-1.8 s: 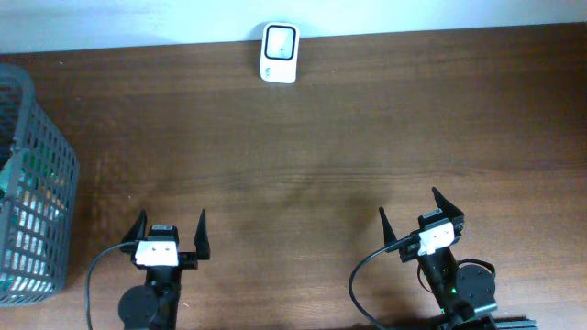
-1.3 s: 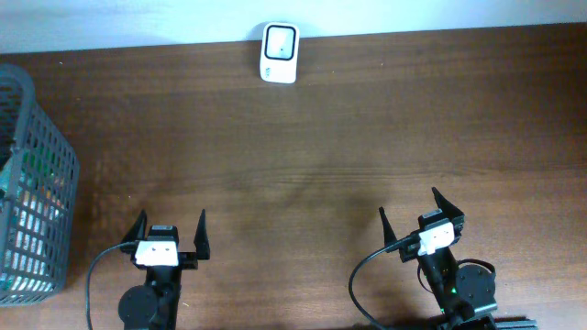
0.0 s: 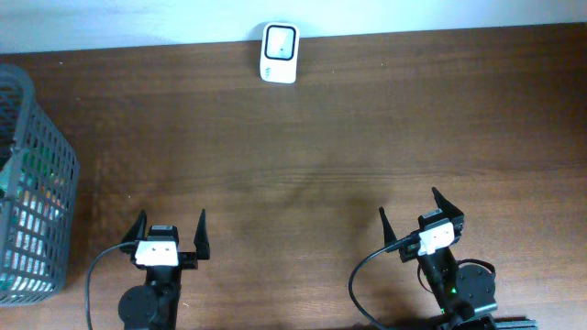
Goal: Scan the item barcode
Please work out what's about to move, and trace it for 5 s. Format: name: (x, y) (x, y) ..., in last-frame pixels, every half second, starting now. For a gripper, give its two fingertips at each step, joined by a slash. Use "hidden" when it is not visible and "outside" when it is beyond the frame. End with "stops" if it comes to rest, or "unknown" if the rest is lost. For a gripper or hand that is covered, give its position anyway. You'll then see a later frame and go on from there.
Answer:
robot's left gripper: (145, 213)/(196, 213) (142, 203)/(197, 207) (113, 107)/(175, 114) (98, 77)/(160, 79) outside outside outside outside/(21, 210) (9, 237)/(38, 223) (28, 230)/(29, 230) outside

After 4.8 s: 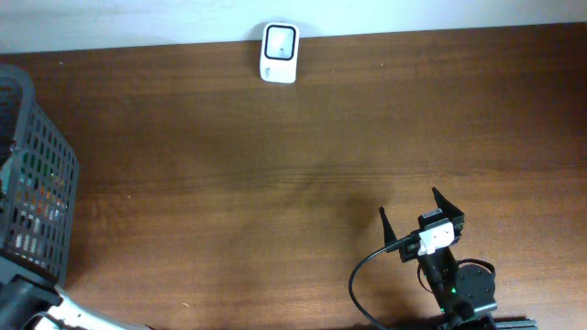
white tube with gold cap: hidden hidden (46, 75) (191, 108) (248, 147) (257, 162) (266, 177) stops
robot's left gripper: (24, 229)/(24, 229) outside (33, 45)/(33, 45) (199, 88)/(199, 88) (253, 129)/(253, 129) (264, 160)/(264, 160) (252, 165)/(291, 158) (252, 144)/(252, 144) (249, 161)/(249, 161) (251, 175)/(251, 175) (257, 171)/(257, 171)

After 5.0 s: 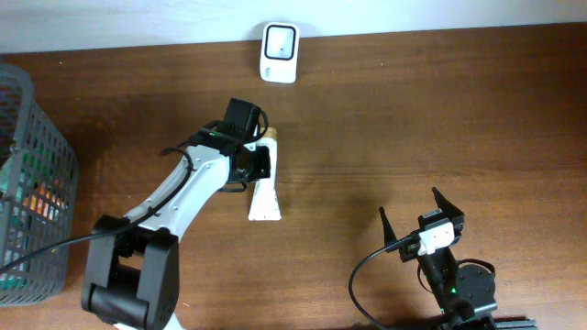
white tube with gold cap: (266, 177) (272, 177) (279, 177) (279, 177) (279, 177) (279, 175) (279, 173) (279, 173) (279, 173) (279, 173) (274, 172)
robot's left gripper: (257, 171)/(257, 171) (260, 173)/(260, 173) (259, 185)/(259, 185) (294, 181)/(294, 181) (286, 181)/(286, 181) (279, 179)/(279, 179) (274, 151)/(274, 151) (277, 154)/(277, 154) (268, 154)/(268, 154) (279, 162)/(279, 162) (266, 166)/(266, 166)

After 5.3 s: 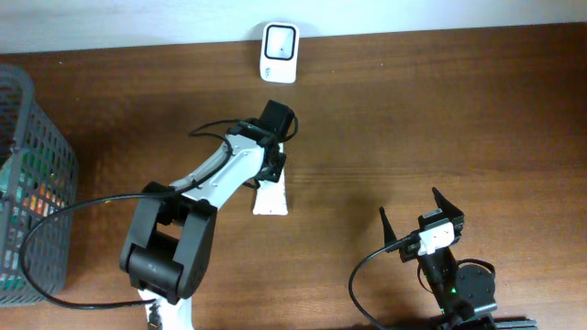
robot's left gripper: (259, 169)/(259, 169) (125, 81)/(133, 79) outside outside outside/(13, 199) (22, 227)/(34, 211) (41, 220)/(41, 220) (19, 211)/(19, 211) (20, 227)/(35, 208) (36, 230)/(49, 214) (42, 219)/(42, 219)

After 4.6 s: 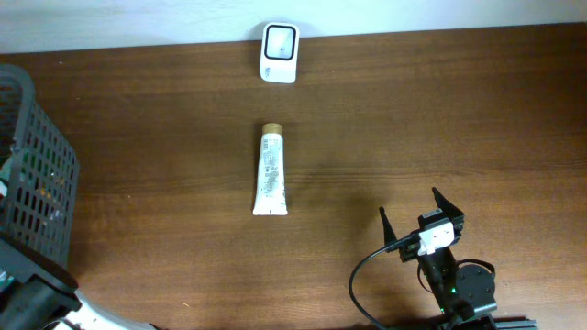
small orange packet: (46, 204) (46, 204) (45, 156) (45, 109) (229, 115) (315, 142) (323, 162) stops
robot's left gripper: (40, 224)/(46, 216) (42, 220)/(42, 220) outside (10, 123)/(10, 123) (226, 124)/(226, 124) (313, 152)/(313, 152) (316, 167)/(334, 161) (285, 135)/(305, 133) (19, 79)/(46, 61) outside outside/(25, 143)

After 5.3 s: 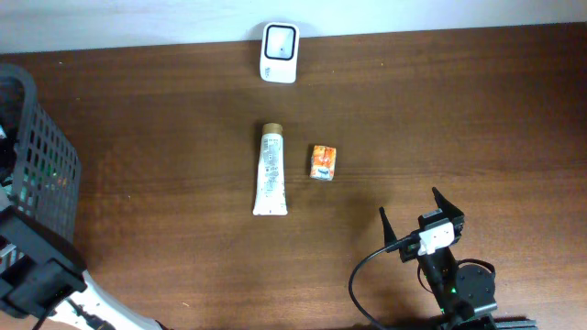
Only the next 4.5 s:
jar with green lid: hidden hidden hidden hidden hidden (149, 118) (211, 163) (224, 171) stops
robot's left gripper: (7, 170)/(41, 150) (14, 166)/(50, 147) (30, 172)/(58, 158) (29, 168)/(51, 155) outside (153, 112)/(180, 106) (210, 163)/(233, 162) (215, 162)/(237, 161) (206, 154)/(240, 151) (62, 92)/(112, 75)

